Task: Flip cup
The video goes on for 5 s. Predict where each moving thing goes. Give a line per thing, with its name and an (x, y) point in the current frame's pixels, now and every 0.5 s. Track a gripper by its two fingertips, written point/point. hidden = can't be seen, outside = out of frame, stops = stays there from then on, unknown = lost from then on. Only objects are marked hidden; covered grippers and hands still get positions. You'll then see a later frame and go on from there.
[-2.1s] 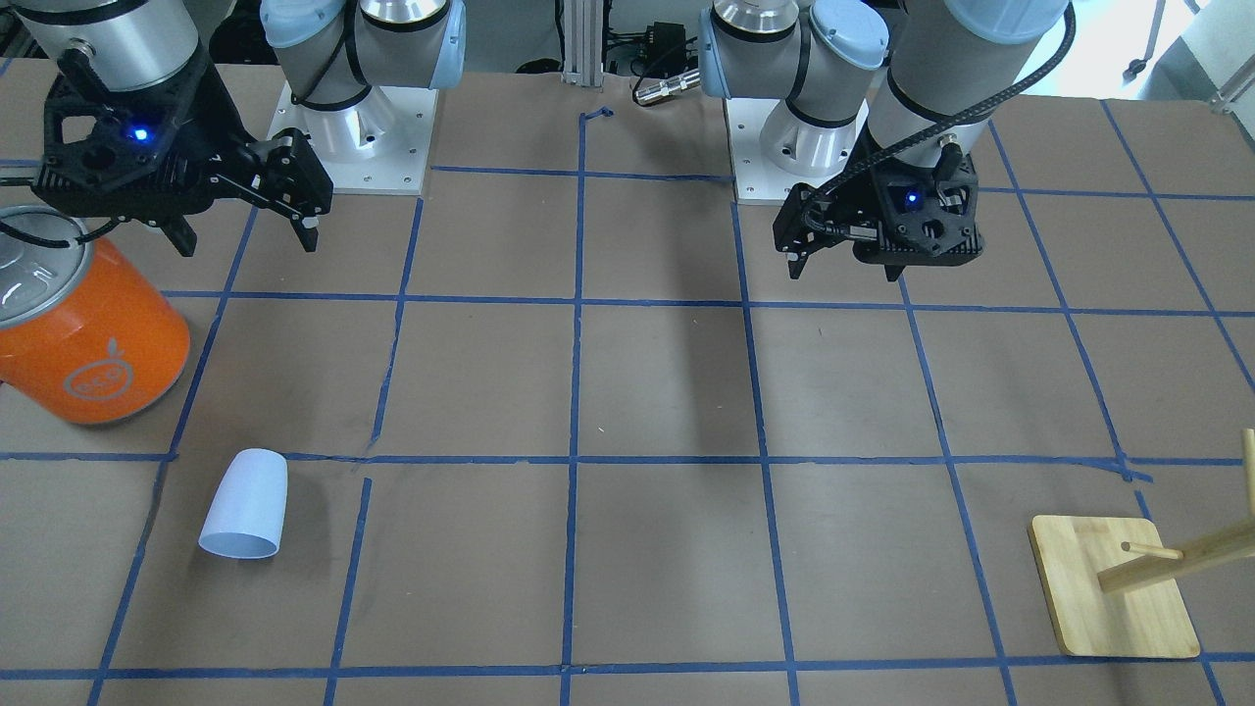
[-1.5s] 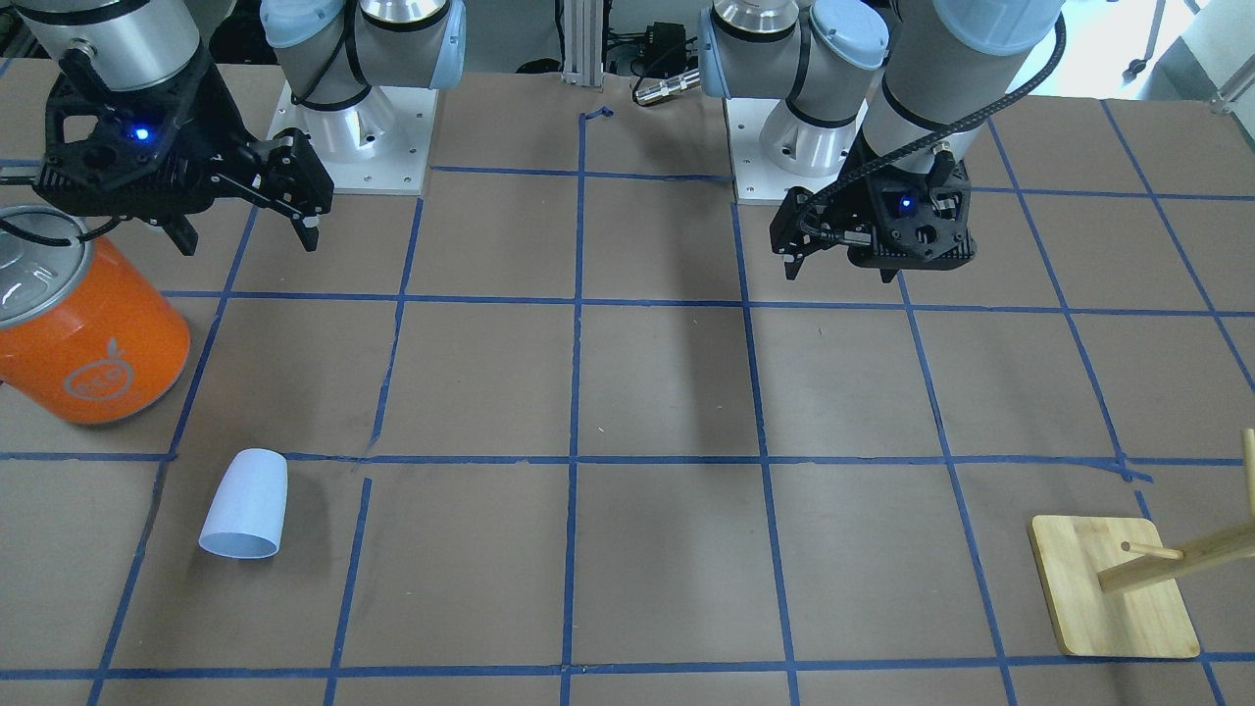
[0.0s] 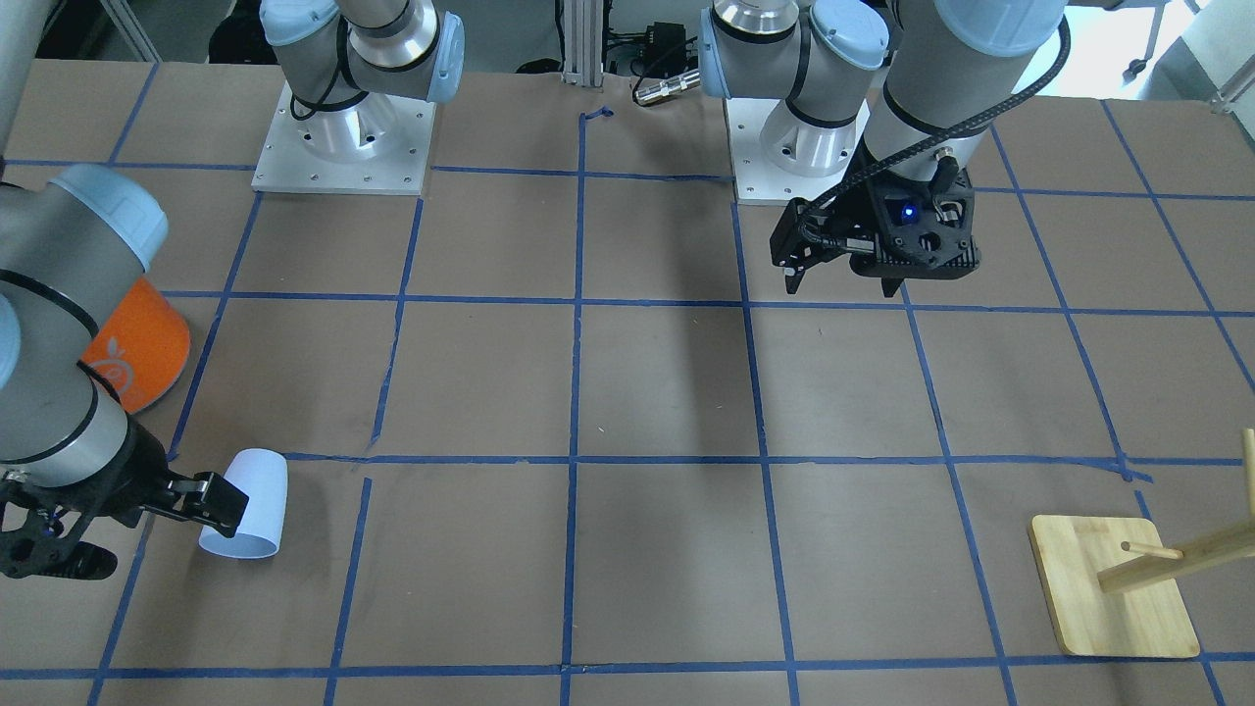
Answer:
light blue cup: (245, 504) (245, 504) (245, 504) (246, 504) (252, 503) (274, 497) (364, 489) (477, 462) (560, 428) (590, 425) (599, 436)
robot's left gripper: (880, 290)/(792, 287) (882, 283)/(792, 278) (892, 256)/(799, 244) (896, 247)/(802, 236) (895, 249)/(802, 238) (893, 245)/(801, 235) (896, 242)/(803, 232) (972, 253)/(877, 250) (1043, 257)/(947, 257) (1061, 259)/(967, 260) (1058, 260)/(965, 262)
robot's right gripper: (231, 527)/(143, 518) (265, 537)/(185, 527) (277, 531)/(197, 528) (289, 515)/(211, 520) (280, 532)/(223, 537) (265, 535)/(239, 538) (376, 510)/(350, 521) (531, 464)/(513, 481) (602, 427)/(596, 448) (640, 430)/(642, 450) (640, 434)/(642, 453)

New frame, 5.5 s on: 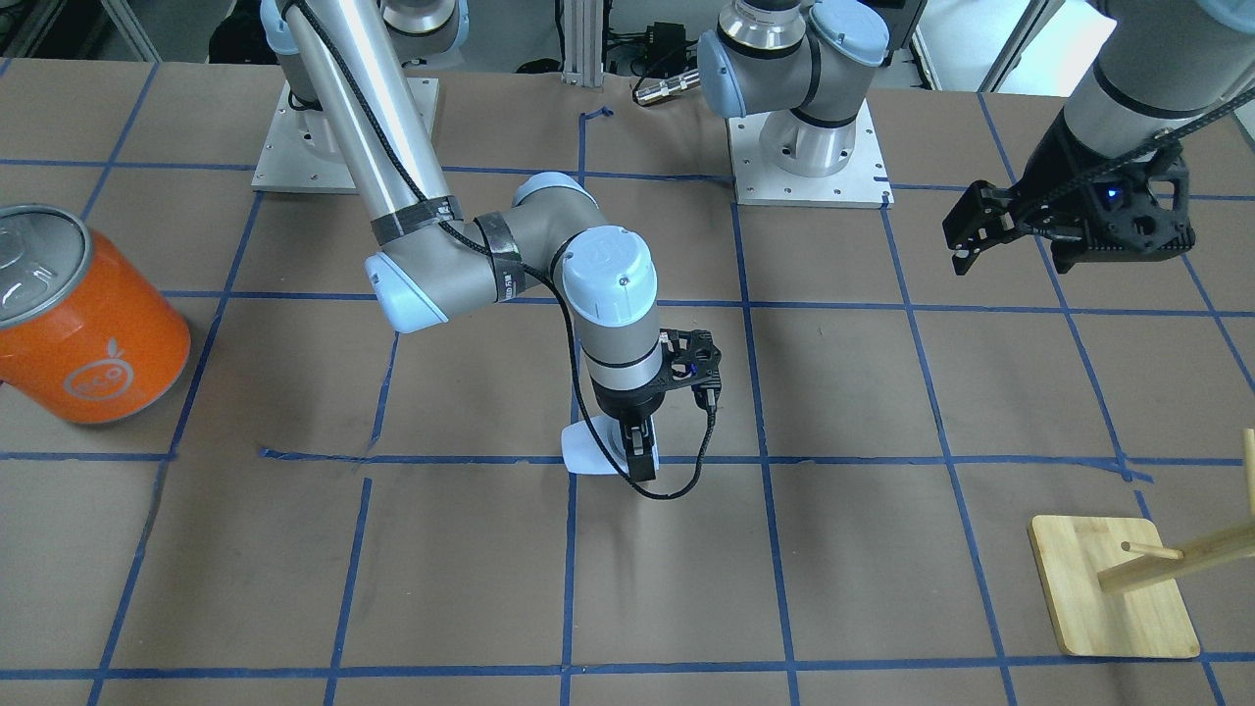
light blue cup: (608, 447) (617, 447) (625, 447) (625, 447) (625, 447) (625, 447) (625, 447) (629, 452) (633, 457) (664, 469) (727, 489)
robot's left gripper: (1052, 267)/(960, 269) (1055, 274)/(962, 277) (1034, 286)/(942, 285) (954, 328)/(867, 320) (803, 409)/(730, 393) (719, 444)/(654, 428) (678, 447)/(618, 430) (657, 445)/(619, 435) (634, 449)/(620, 448) (640, 458)/(636, 458) (716, 482)/(712, 482)
robot's right gripper: (640, 435)/(643, 459) (637, 415)/(644, 476) (635, 412)/(641, 474) (575, 367)/(566, 437) (476, 321)/(436, 394) (407, 289)/(320, 349) (363, 255)/(256, 293) (343, 231)/(231, 247) (298, 205)/(187, 208) (301, 203)/(194, 198) (303, 204)/(197, 198)

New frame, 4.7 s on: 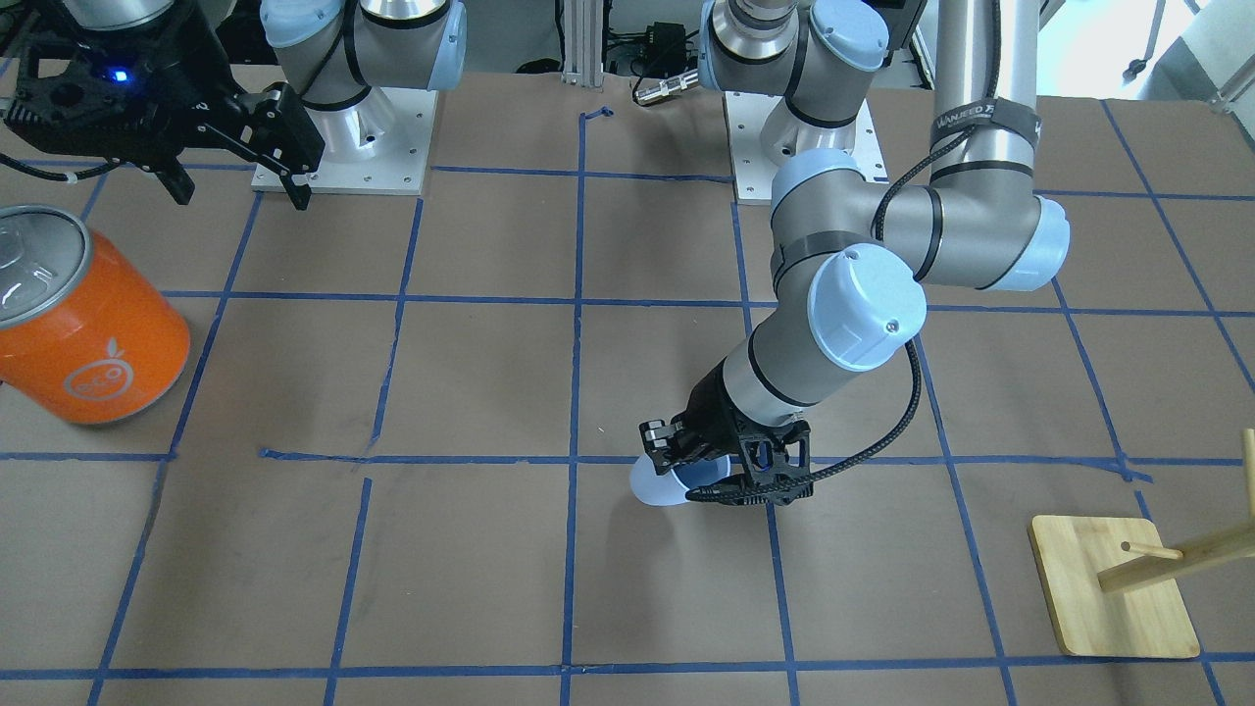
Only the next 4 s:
light blue cup: (677, 475) (760, 499) (844, 523) (884, 538) stops
robot's left gripper: (661, 466)/(657, 466) (769, 494)/(764, 494) (860, 519)/(855, 519) (870, 533)/(865, 533) (863, 542)/(858, 542) (876, 541)/(844, 535) (920, 504)/(835, 490) (965, 381)/(867, 367) (979, 277)/(877, 273)
robot's right gripper: (301, 203)/(195, 198) (304, 204)/(198, 199) (306, 202)/(200, 198) (310, 206)/(205, 202) (306, 218)/(200, 214) (300, 229)/(192, 224) (296, 231)/(187, 227) (295, 230)/(185, 226) (291, 240)/(180, 237)

